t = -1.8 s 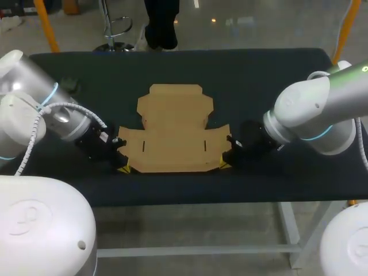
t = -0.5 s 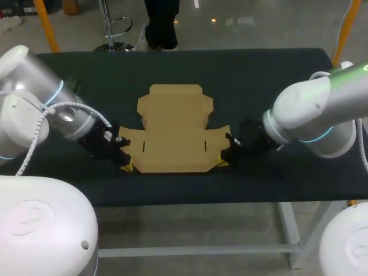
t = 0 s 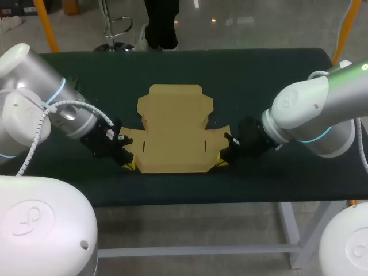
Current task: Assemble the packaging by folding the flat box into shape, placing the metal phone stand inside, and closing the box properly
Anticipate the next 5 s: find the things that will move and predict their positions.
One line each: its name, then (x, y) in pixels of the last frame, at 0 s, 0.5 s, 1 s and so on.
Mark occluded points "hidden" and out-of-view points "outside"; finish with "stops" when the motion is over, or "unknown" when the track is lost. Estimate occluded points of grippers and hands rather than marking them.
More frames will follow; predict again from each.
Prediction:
robot's left gripper: (131, 165) (138, 163) (141, 163) (142, 162) (146, 162) (149, 166) (150, 169) (151, 171) (152, 168) (146, 157) (140, 143)
robot's right gripper: (221, 163) (218, 161) (215, 161) (211, 161) (208, 162) (207, 163) (206, 164) (205, 166) (205, 163) (217, 151) (230, 135)

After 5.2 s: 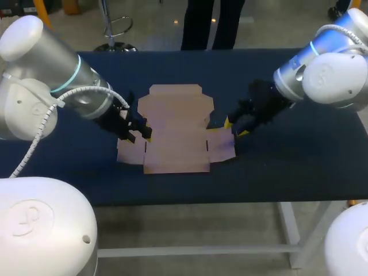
robot's left gripper: (140, 138) (129, 123) (131, 119) (127, 105) (122, 91) (120, 82) (115, 79) (113, 80) stops
robot's right gripper: (236, 129) (243, 116) (243, 116) (243, 107) (237, 101) (230, 98) (223, 98) (218, 99) (213, 99) (209, 102) (210, 102)

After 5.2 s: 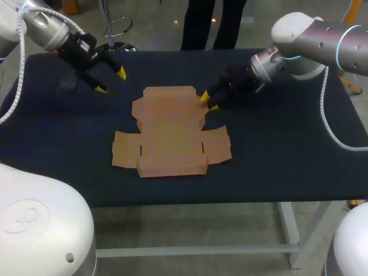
brown cardboard box: (171, 134) (171, 134) (171, 134) (171, 133) (172, 130) (173, 129) (176, 126) (181, 121) (181, 117) (181, 114) (180, 108)
robot's left gripper: (112, 82) (112, 82) (111, 82) (112, 83) (115, 82) (115, 84) (115, 83) (122, 81) (131, 84) (132, 79) (142, 78)
robot's right gripper: (209, 104) (204, 104) (202, 105) (201, 104) (202, 100) (204, 99) (209, 94) (213, 89) (215, 88) (217, 86) (218, 81)

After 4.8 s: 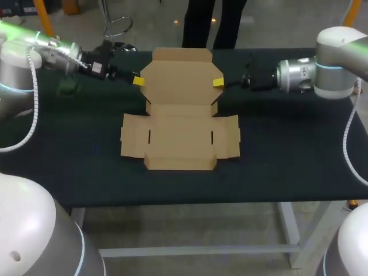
brown cardboard box: (181, 111) (178, 104) (177, 101) (175, 100) (174, 100) (173, 99) (172, 97) (173, 92) (175, 88) (176, 85) (179, 85)
robot's left gripper: (138, 79) (145, 79) (152, 76) (153, 75) (156, 74) (156, 74) (156, 73) (155, 67) (156, 63) (156, 60) (157, 60)
robot's right gripper: (218, 84) (215, 78) (214, 75) (213, 74) (211, 74) (211, 74) (212, 72) (225, 74) (238, 85) (240, 87) (237, 87)

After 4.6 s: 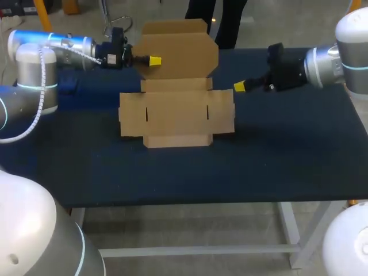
brown cardboard box: (177, 85) (179, 85) (182, 85) (184, 83) (187, 79) (186, 79) (185, 81) (184, 83) (184, 84) stops
robot's left gripper: (156, 60) (158, 60) (162, 61) (163, 59) (165, 58) (163, 57) (162, 59) (160, 61) (161, 63) (162, 67) (162, 67)
robot's right gripper: (240, 87) (235, 87) (239, 100) (239, 112) (238, 121) (232, 129) (227, 136) (223, 139) (219, 140) (215, 140) (207, 147)

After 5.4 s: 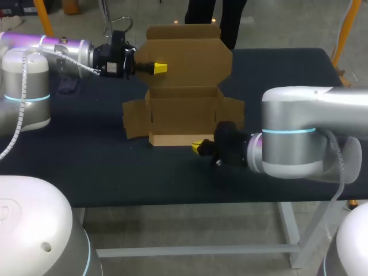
brown cardboard box: (183, 86) (183, 86) (183, 86) (183, 86) (183, 87) (183, 90) (183, 94) (183, 97) (183, 99) stops
robot's left gripper: (162, 67) (162, 67) (162, 67) (162, 67) (162, 67) (162, 70) (161, 78) (161, 84) (160, 89) (162, 91) (161, 93)
robot's right gripper: (197, 146) (189, 144) (183, 142) stops

